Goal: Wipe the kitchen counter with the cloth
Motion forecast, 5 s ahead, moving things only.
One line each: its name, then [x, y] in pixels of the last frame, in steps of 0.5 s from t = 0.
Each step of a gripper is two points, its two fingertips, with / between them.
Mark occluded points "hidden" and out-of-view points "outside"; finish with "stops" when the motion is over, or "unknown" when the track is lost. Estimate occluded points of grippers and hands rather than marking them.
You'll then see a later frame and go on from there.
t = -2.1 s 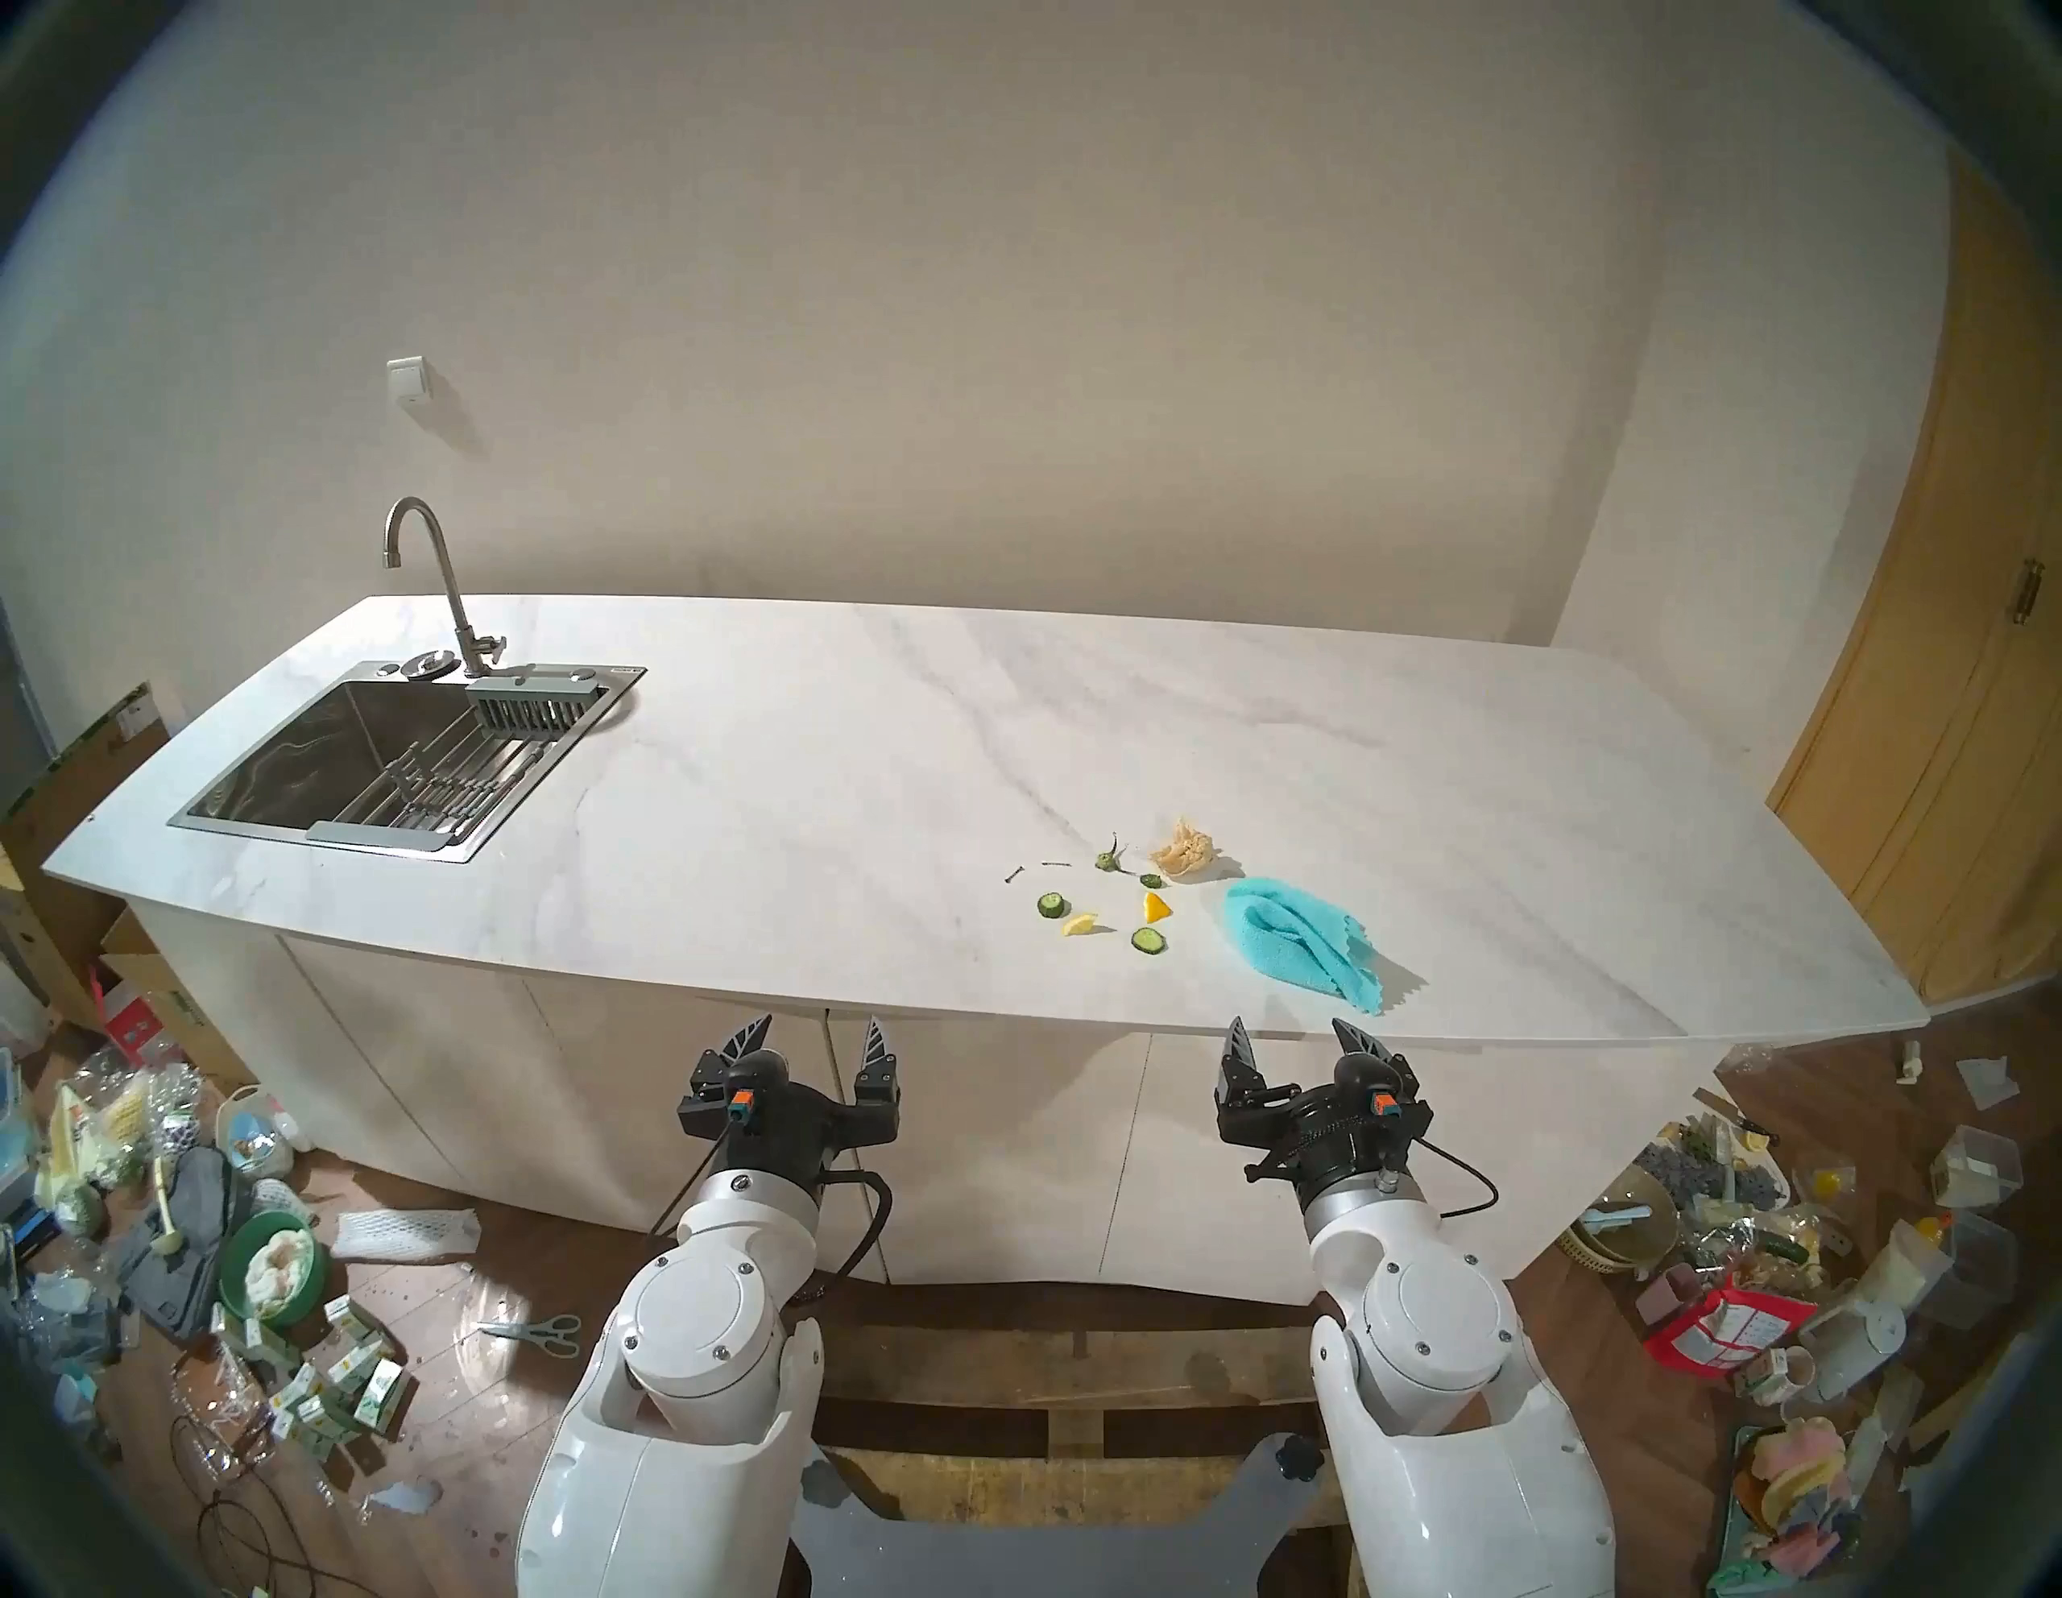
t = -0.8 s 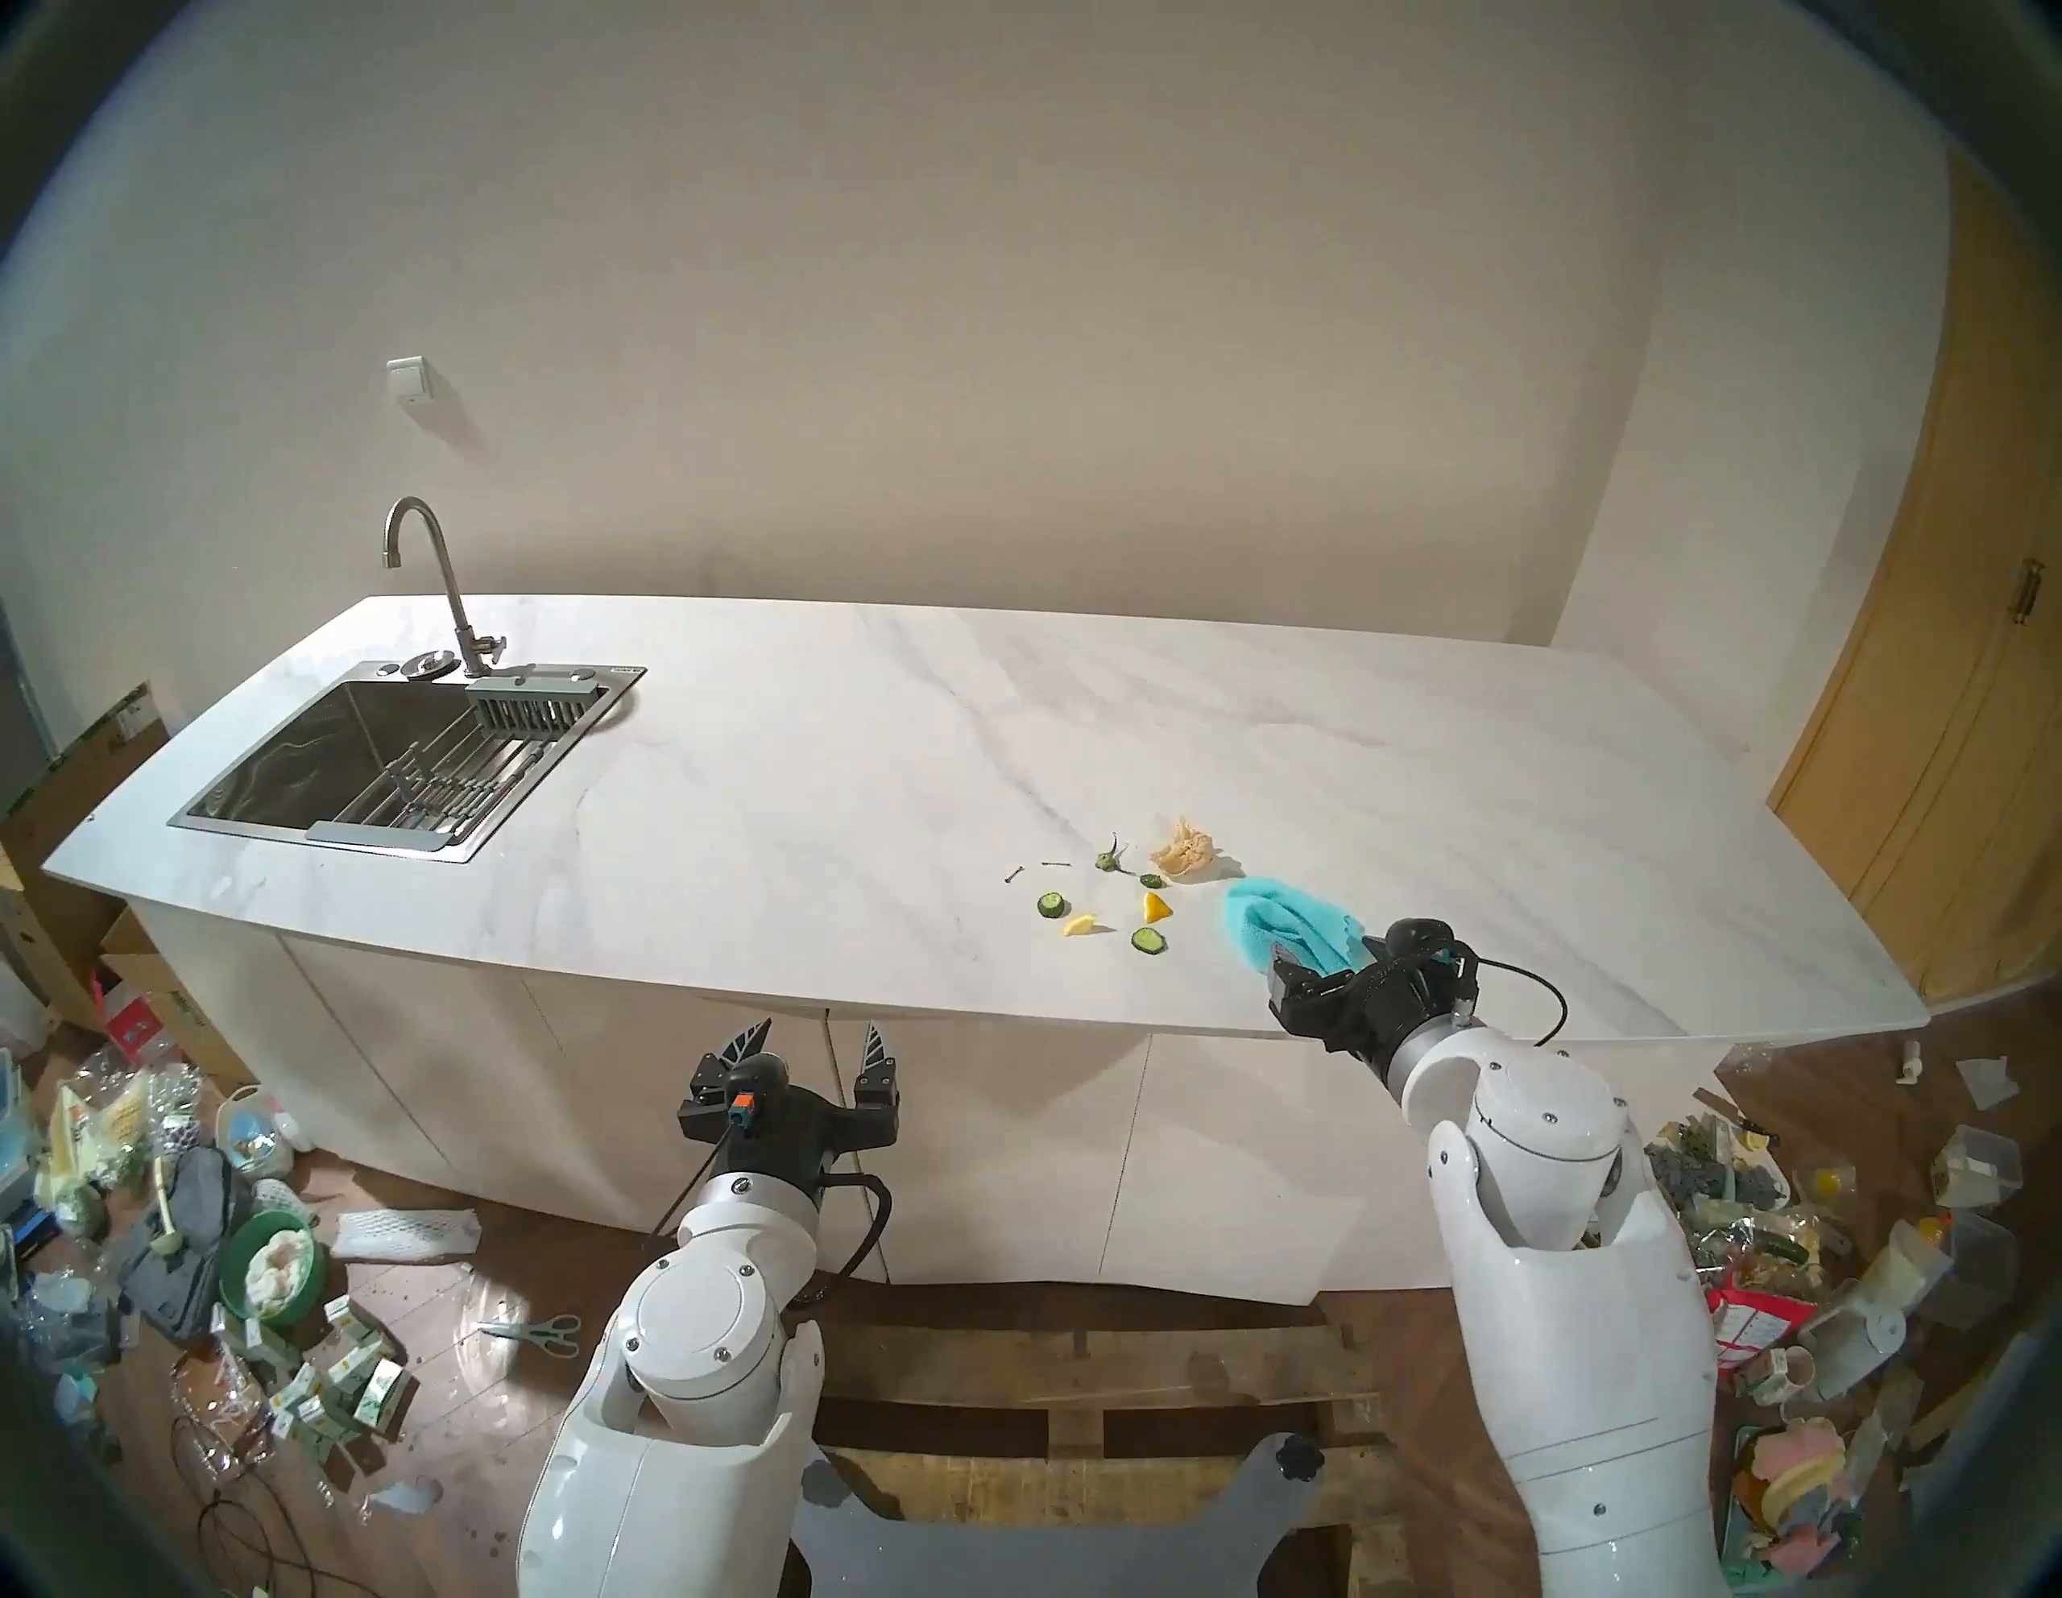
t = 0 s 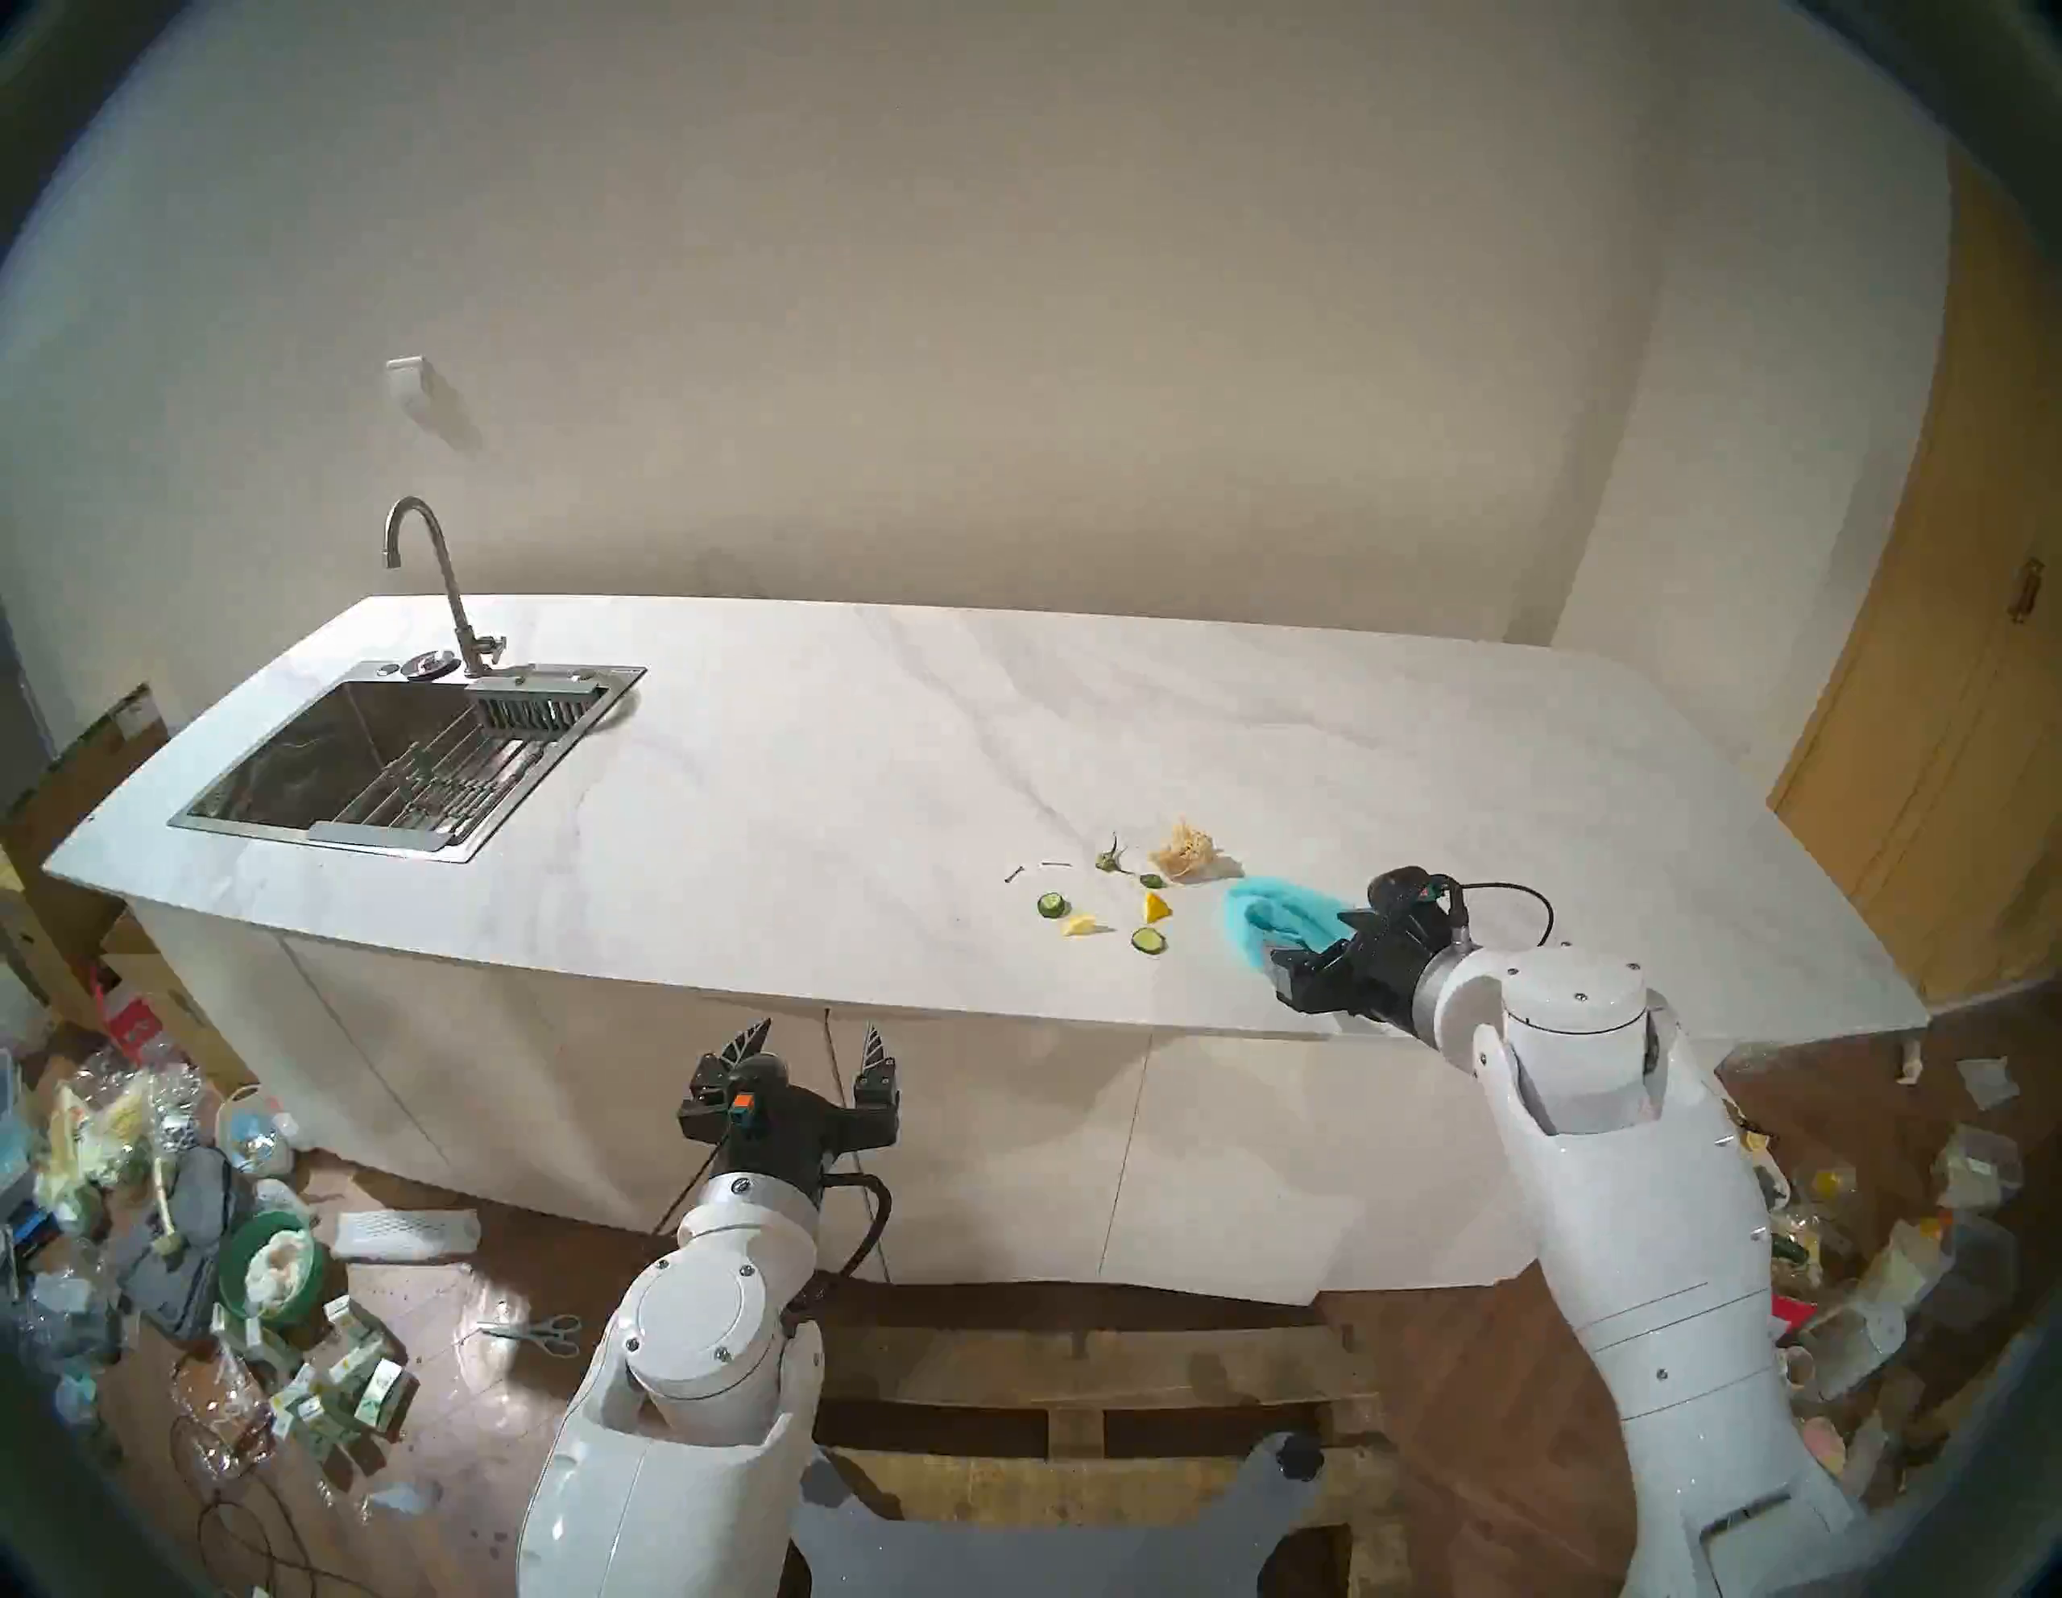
turquoise cloth: [1302, 941] [1302, 941] [1292, 933] [1282, 926] [1293, 910] [1323, 894] [1320, 887] [1285, 869] [1237, 858] [1173, 857] [1098, 863]
crumpled tan peel: [1182, 851] [1182, 851] [1182, 851] [1182, 851] [1182, 851] [1182, 851] [1182, 851] [1177, 851] [1162, 853] [1114, 857] [1044, 863]
orange fruit wedge: [1157, 908] [1157, 908] [1157, 908] [1157, 908] [1157, 908] [1157, 908] [1157, 908] [1157, 908] [1157, 908] [1119, 910] [1056, 913]
pale yellow fruit wedge: [1086, 925] [1086, 925] [1086, 925] [1086, 925] [1086, 925] [1086, 925] [1086, 925] [1086, 925] [1086, 925] [1066, 927] [1032, 932]
green leafy stem: [1108, 857] [1108, 857] [1108, 857] [1108, 857] [1108, 857] [1108, 857] [1108, 857] [1108, 857] [1108, 857] [1072, 861] [1012, 869]
robot's right gripper: [1334, 927]/[1261, 953] [1358, 943]/[1287, 972] [1353, 968]/[1286, 992] [1302, 963]/[1290, 966] [1297, 946]/[1295, 947] [1339, 903]/[1336, 904] [1359, 911]/[1356, 912] [1314, 899]/[1311, 900] [1255, 891]/[1253, 892] [1175, 906]/[1172, 907] [1093, 918]/[1090, 919]

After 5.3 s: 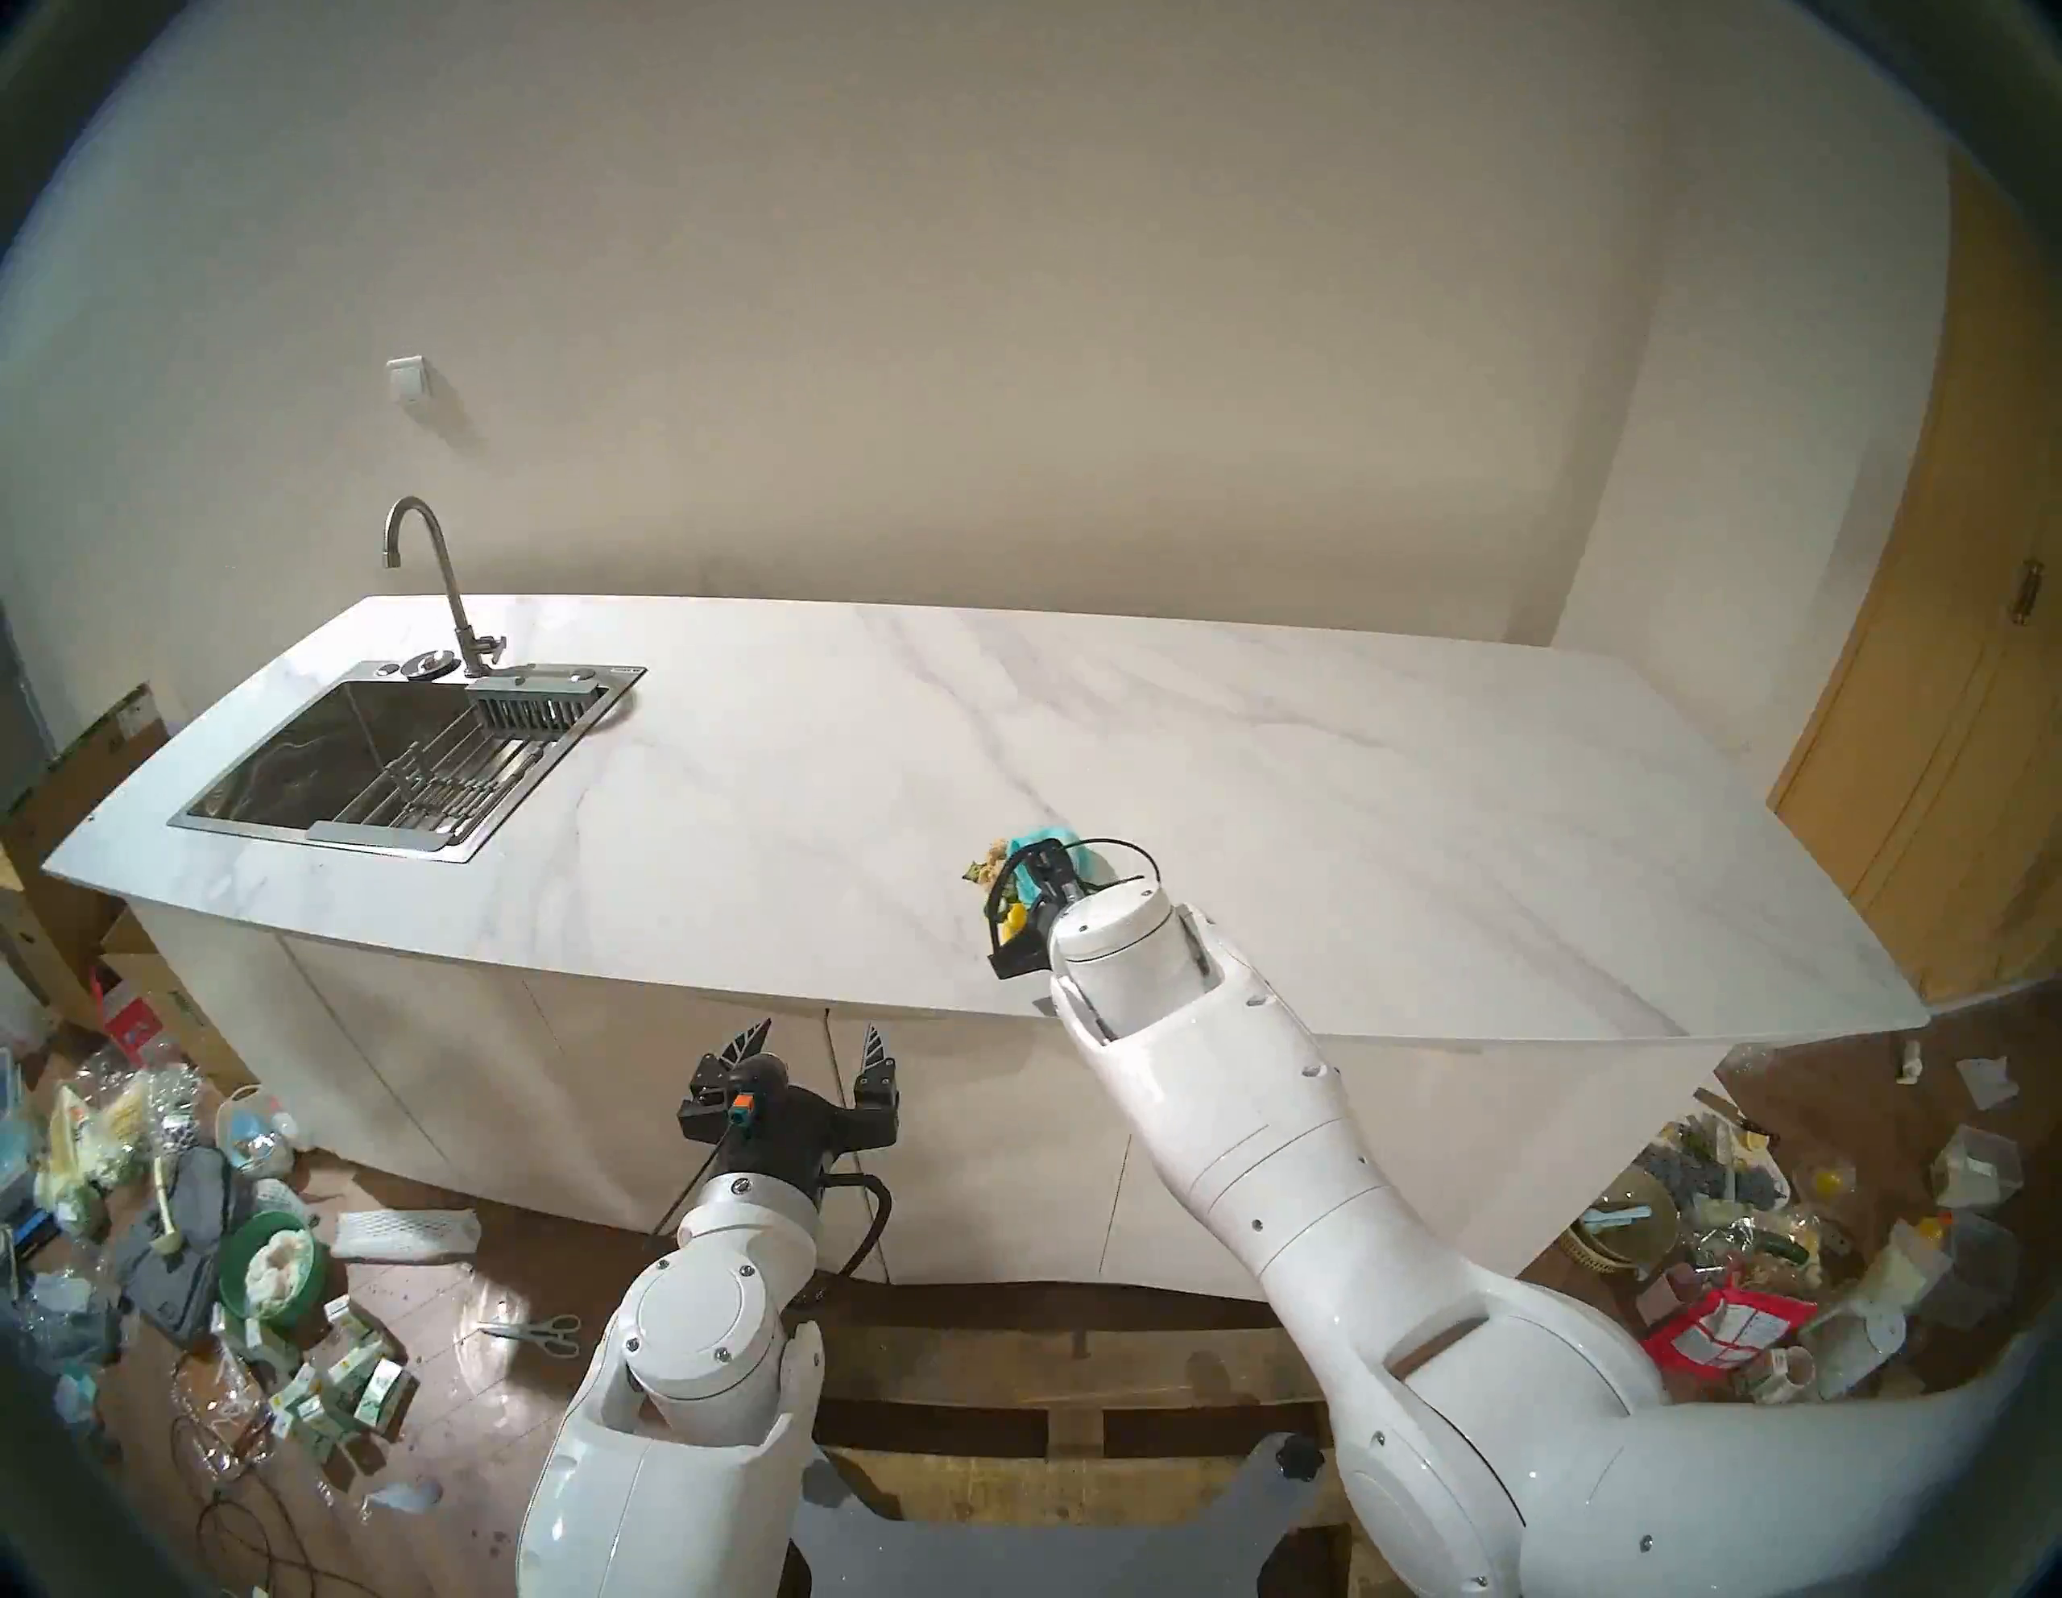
turquoise cloth: [1053, 867] [1005, 860] [957, 854] [955, 837] [1021, 802] [1124, 786] [1208, 834] [1234, 908] [1198, 959] stops
crumpled tan peel: [1002, 867] [956, 869] [910, 872] [883, 873] stops
dark cucumber slice: [999, 908] [950, 912] [902, 916] [873, 918] stops
orange fruit wedge: [1018, 915] [972, 921] [926, 927] [899, 931] stops
pale yellow fruit wedge: [1012, 934] hidden hidden hidden [957, 954] stops
green leafy stem: [976, 873] [929, 876] [882, 878] [854, 880] stops
robot's right gripper: [1041, 920]/[1038, 921] [956, 924]/[954, 925] [922, 913]/[919, 915] [932, 865]/[930, 867] [1029, 810]/[1026, 812] [1137, 796]/[1133, 797] [1222, 840]/[1219, 842] [1253, 909]/[1250, 911] [1223, 980]/[1221, 983] [1237, 982]/[1235, 985] [1270, 966]/[1268, 969]

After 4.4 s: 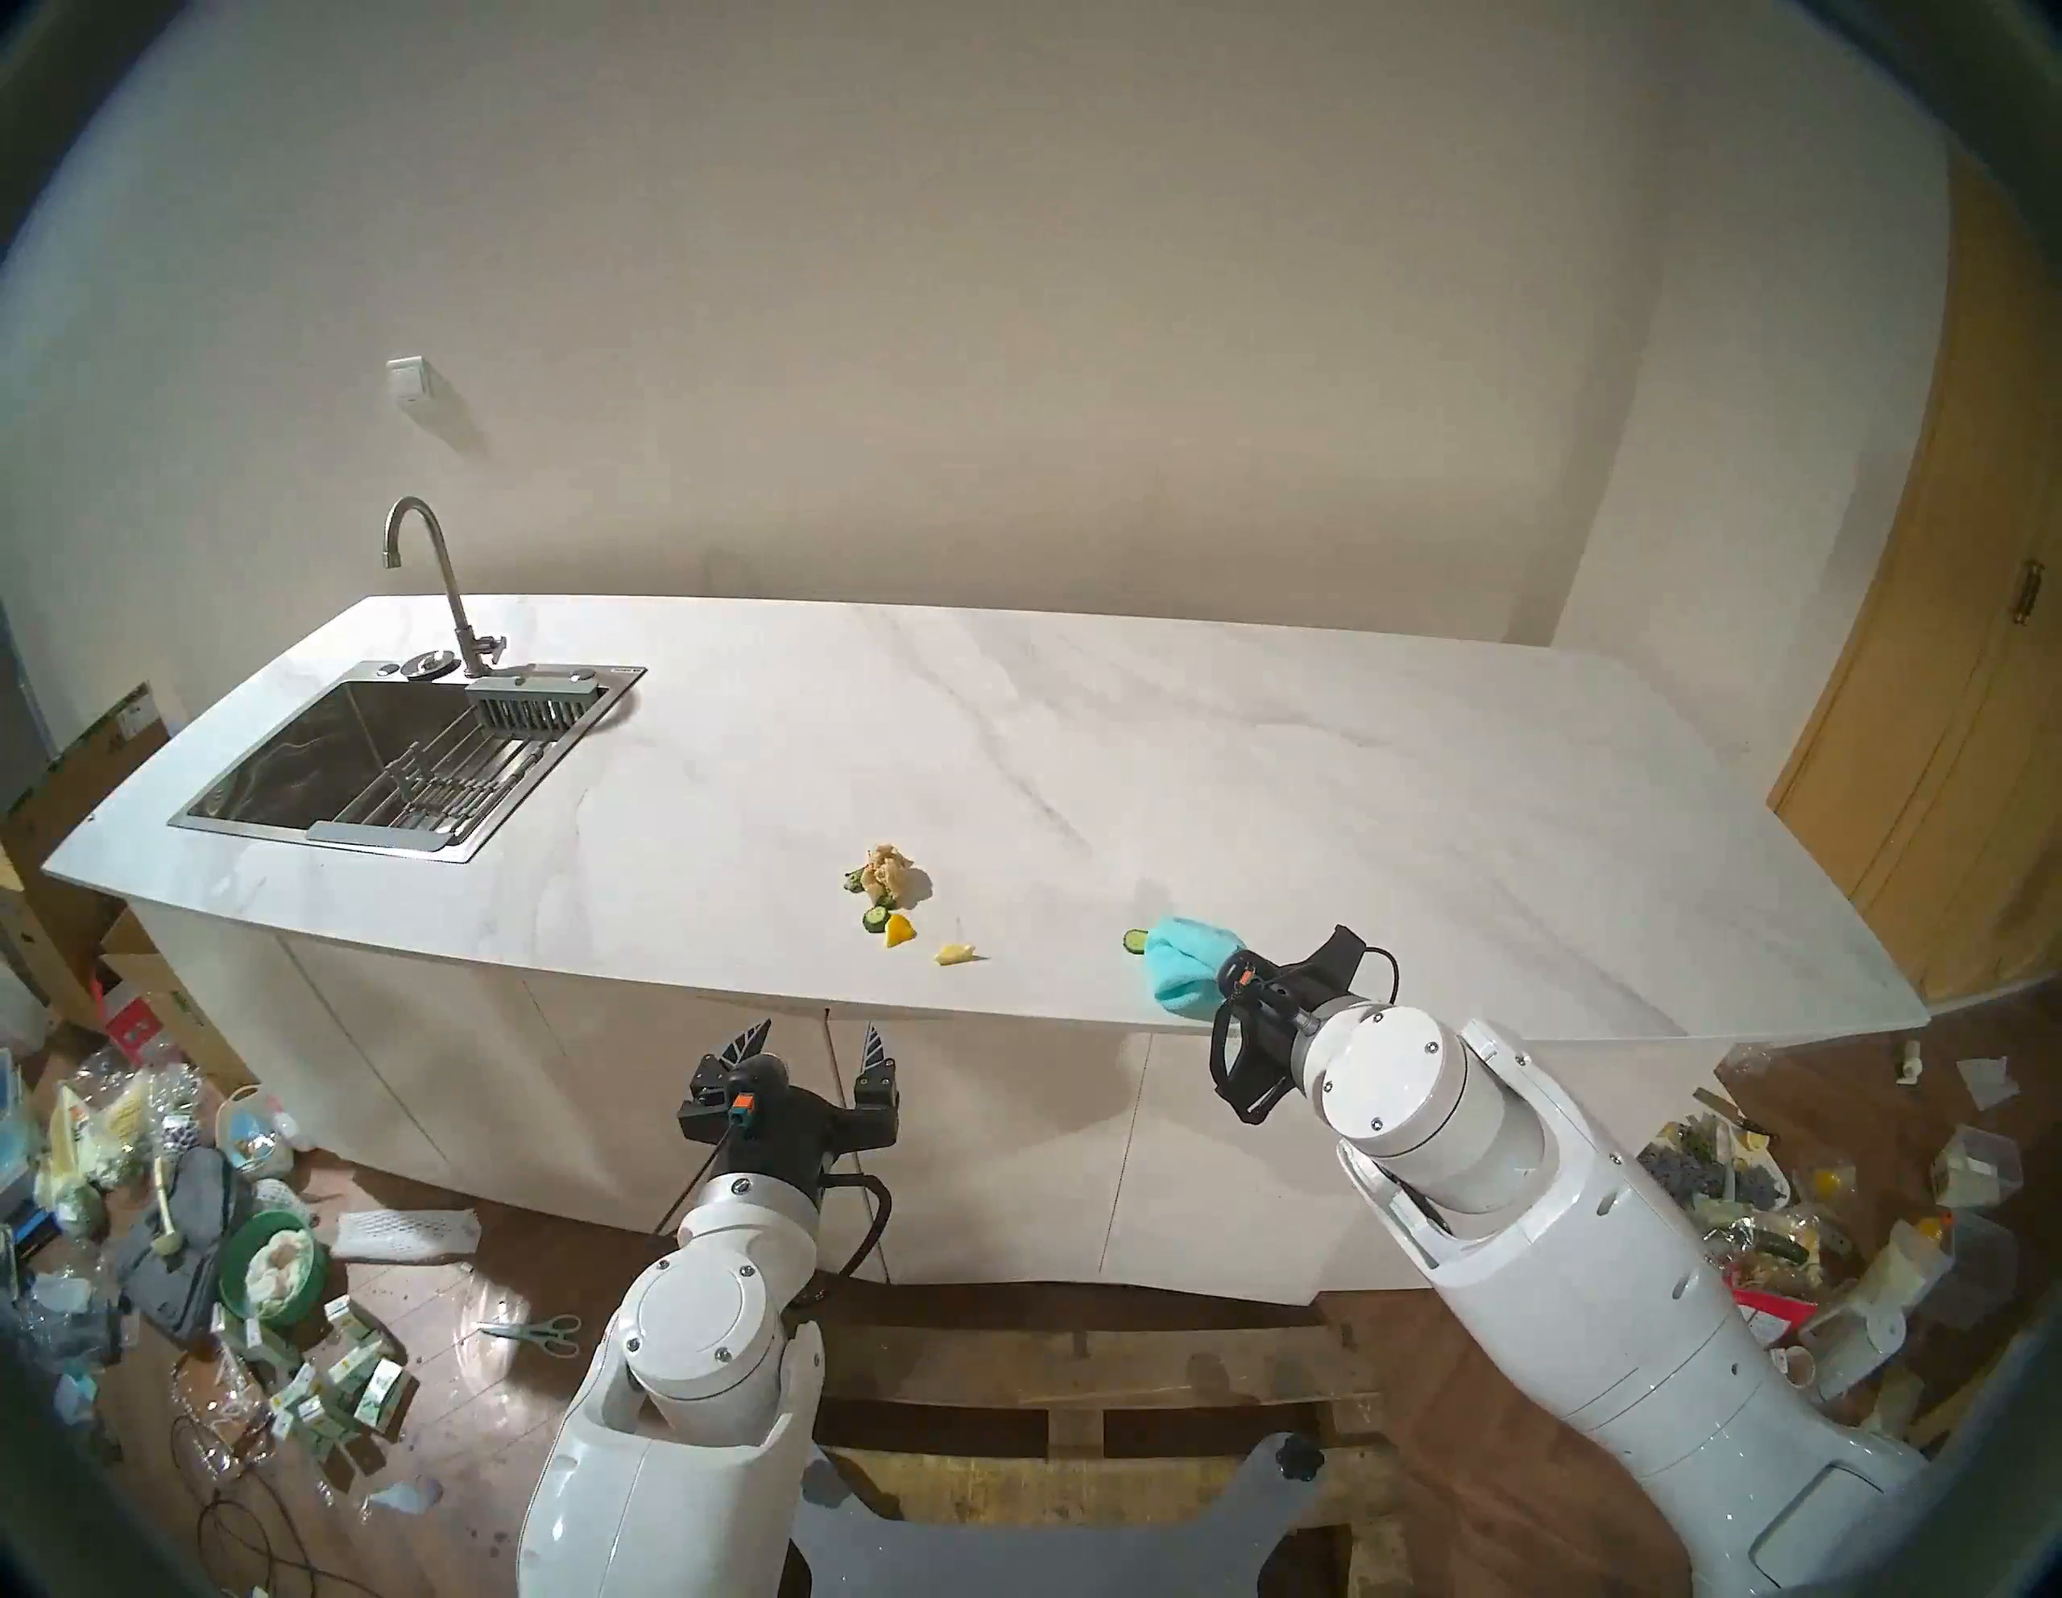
turquoise cloth: [1195, 966] [1189, 962] [1184, 958] [1146, 948] [1101, 937] [1028, 920] [965, 904] [971, 867] [1041, 826] [1069, 857] [1042, 882]
cucumber slice: [1140, 941] [1139, 941] [1138, 941] hidden hidden hidden hidden [947, 905] stops
robot's right gripper: [1231, 987]/[1229, 989] [1273, 968]/[1271, 971] [1217, 985]/[1215, 988] [1174, 986]/[1172, 989] [1102, 978]/[1100, 981] [1026, 955]/[1024, 958] [962, 931]/[961, 934] [985, 866]/[983, 869] [1055, 821]/[1053, 824] [1096, 870]/[1093, 873] [1081, 891]/[1078, 894]

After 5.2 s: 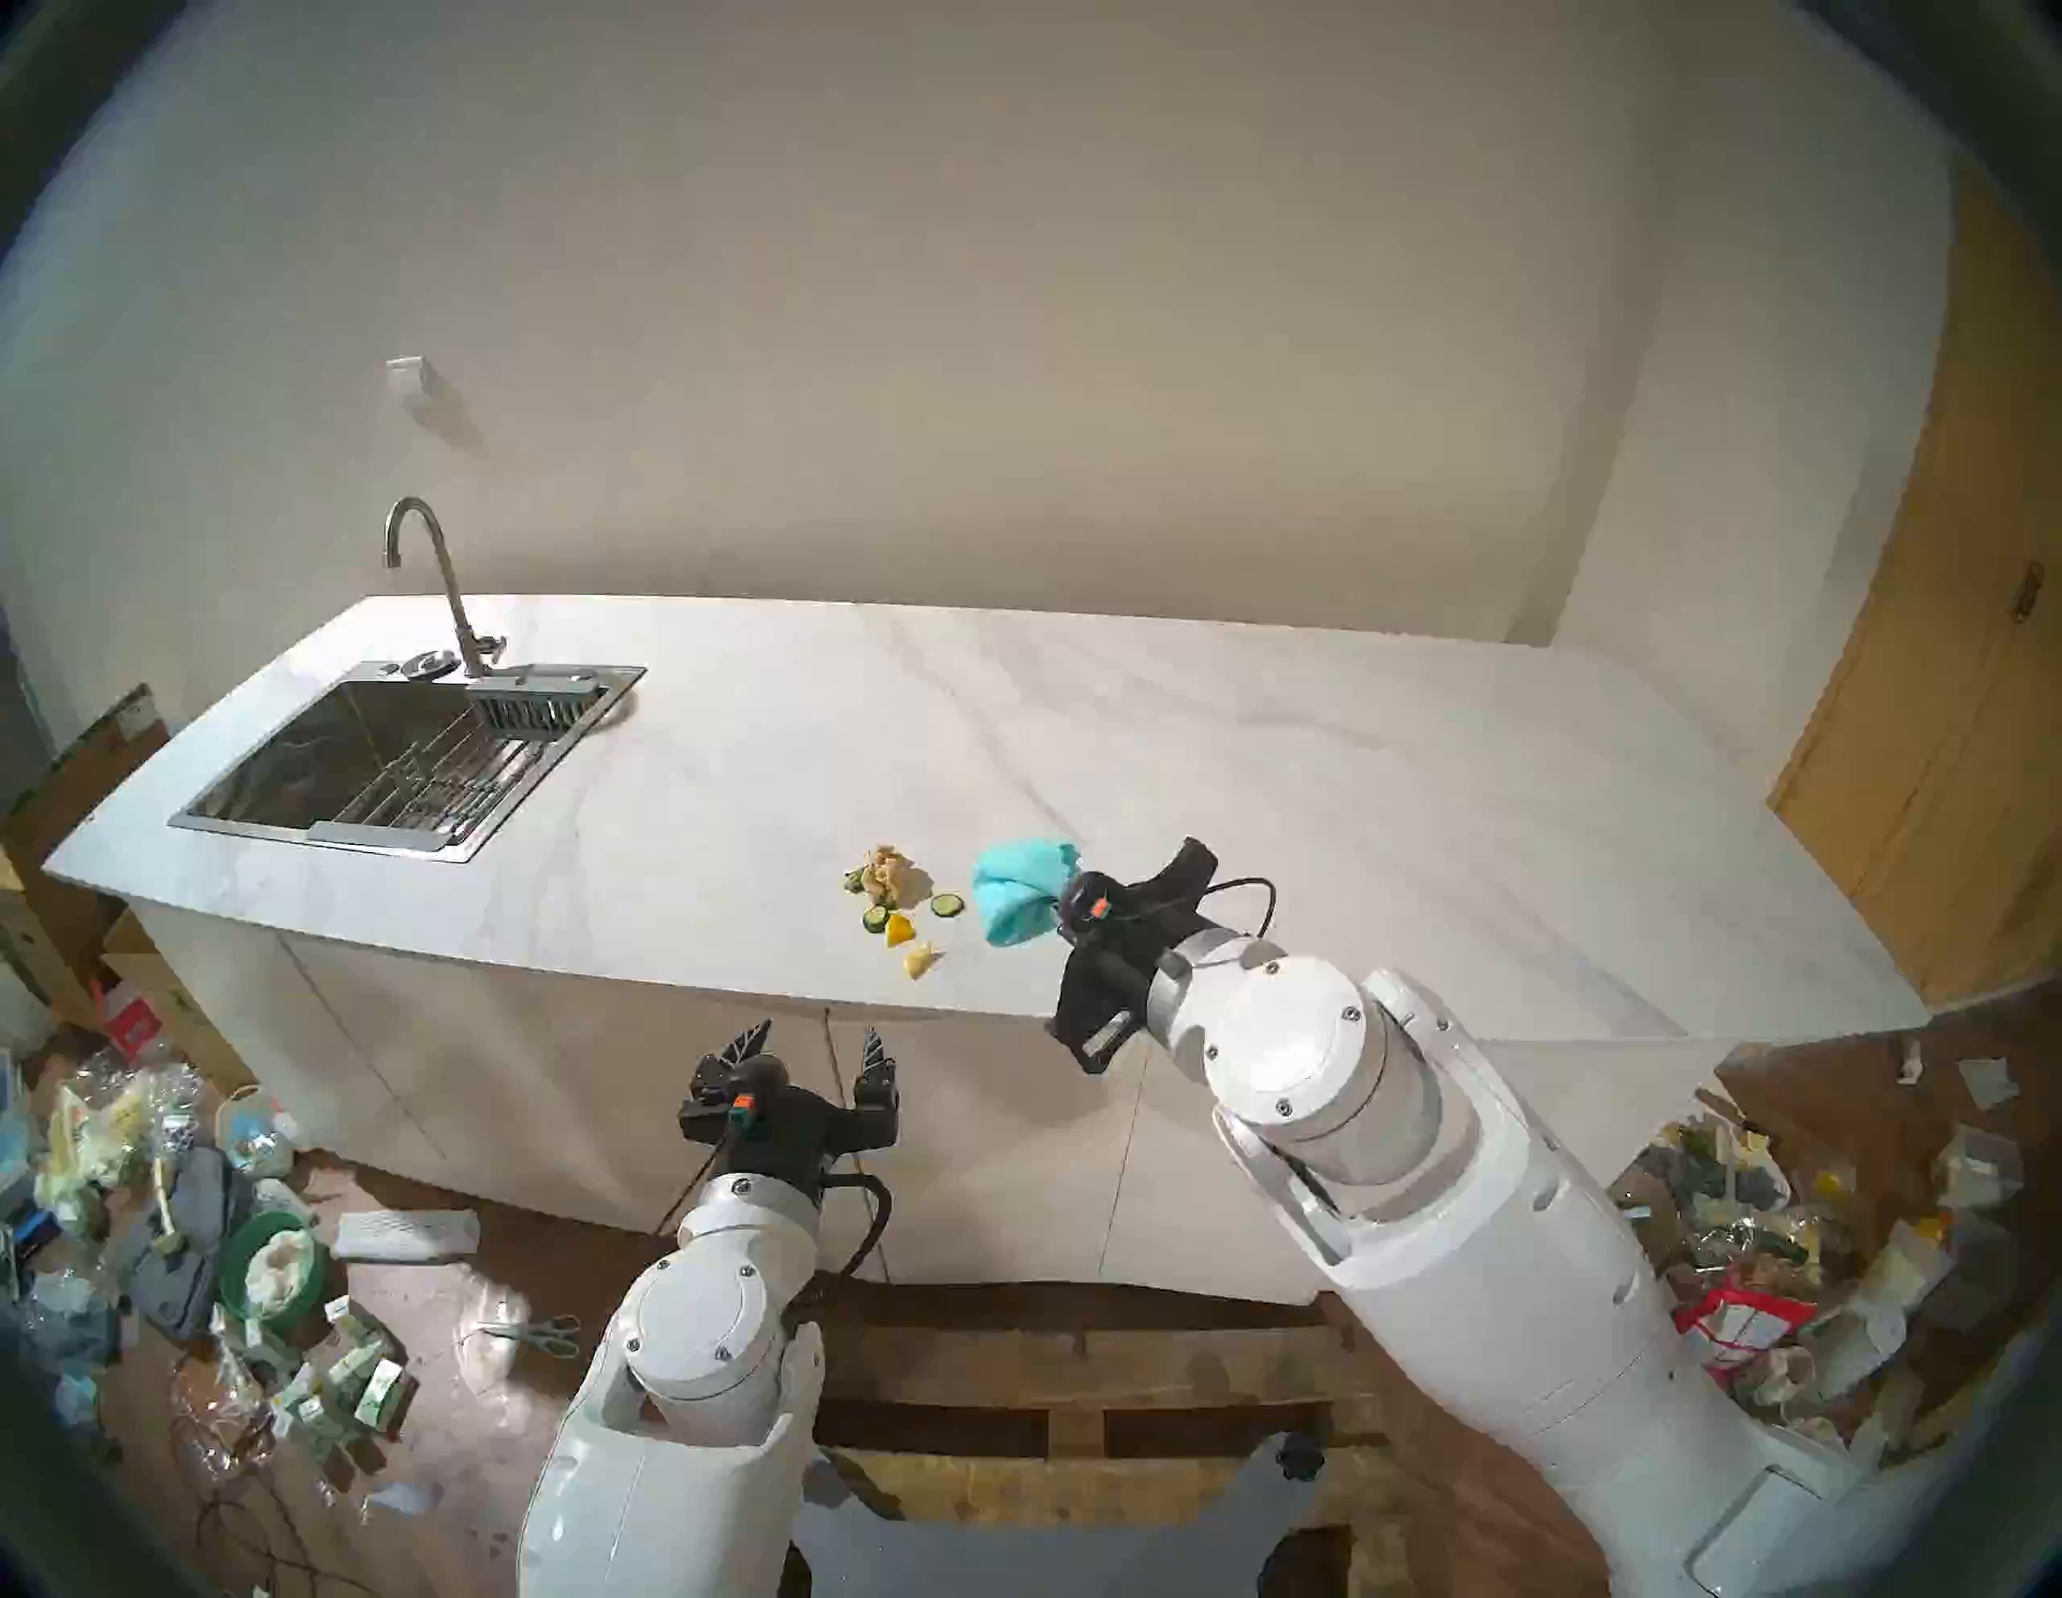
turquoise cloth: [1025, 889] [989, 912] [950, 921] [922, 938] [926, 941] [930, 944] [934, 947] [927, 929] [920, 910] [923, 896] [961, 896]
robot's right gripper: [1055, 900]/[1052, 903] [1019, 921]/[1016, 924] [977, 929]/[975, 933] [944, 946]/[942, 950] [943, 947]/[941, 951] [946, 946]/[944, 950] [960, 956]/[959, 960] [959, 957]/[958, 961] [943, 927]/[942, 930] [941, 883]/[940, 886] [947, 861]/[945, 864]

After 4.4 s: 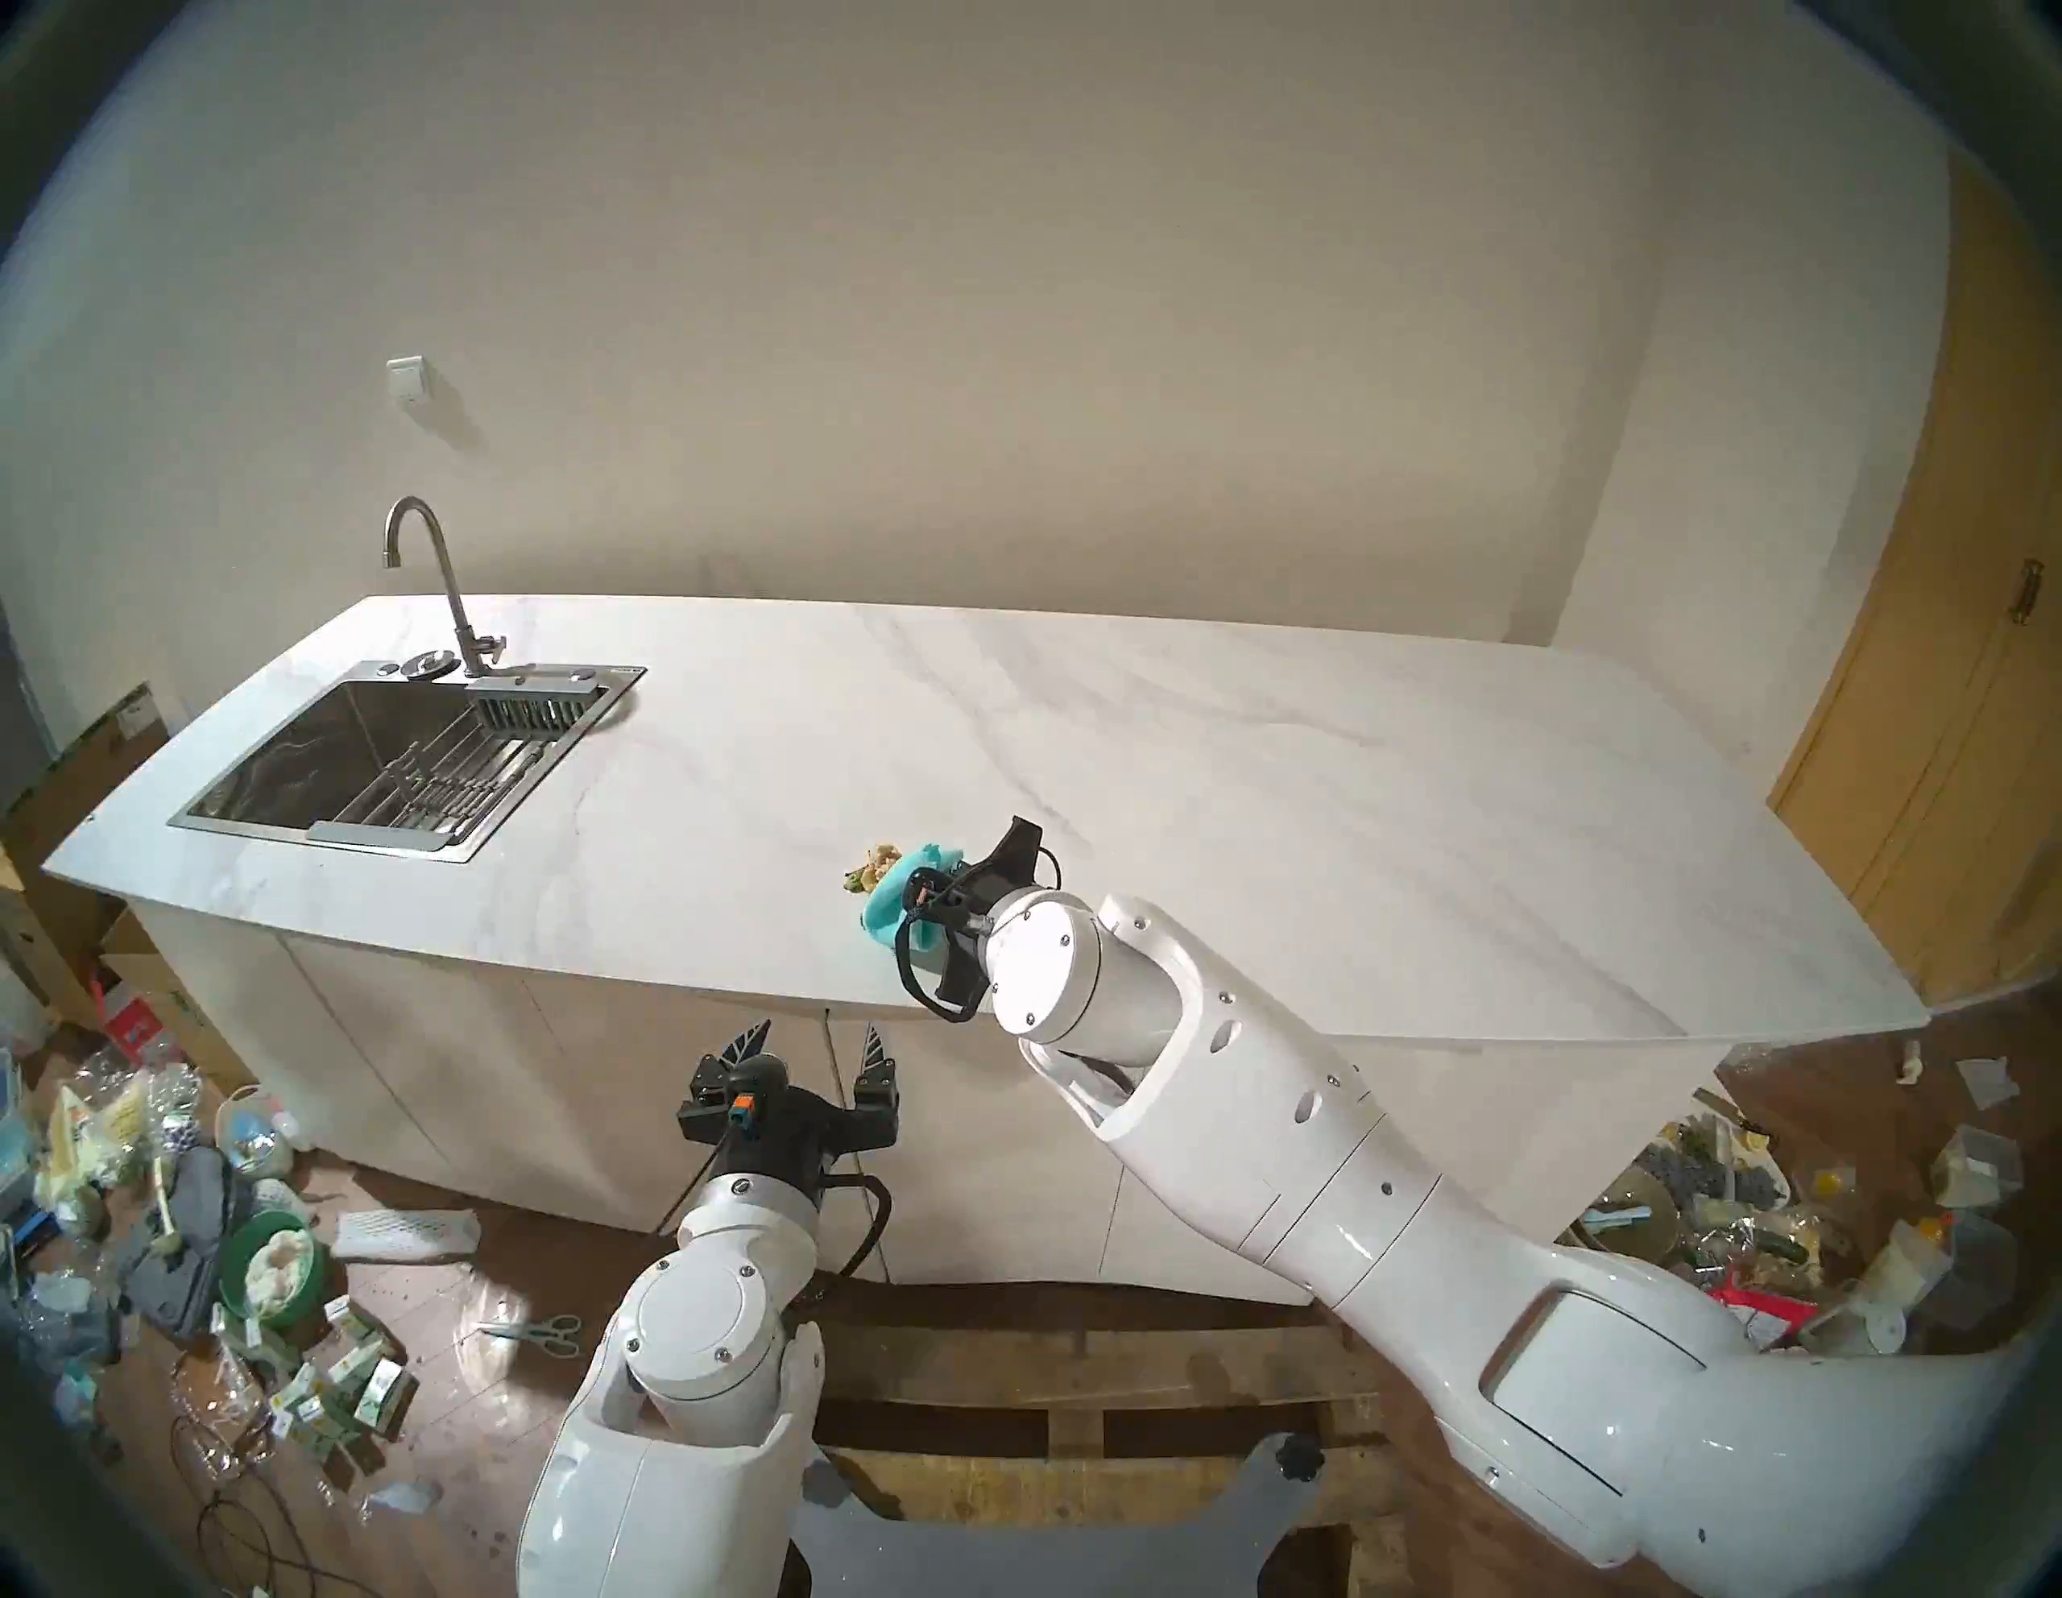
turquoise cloth: [915, 896] [953, 896] [991, 896] [1014, 897] [987, 897] [972, 900] [967, 892] [1007, 855] [1096, 834] [1172, 840] [1199, 852]
robot's right gripper: [938, 892]/[936, 895] [941, 867]/[940, 870] [1031, 844]/[1029, 847] [1033, 894]/[1031, 897] [990, 892]/[989, 896] [969, 899]/[968, 902] [953, 903]/[951, 906] [1013, 847]/[1011, 850] [1103, 827]/[1101, 830] [1197, 832]/[1194, 834] [1221, 856]/[1219, 858]

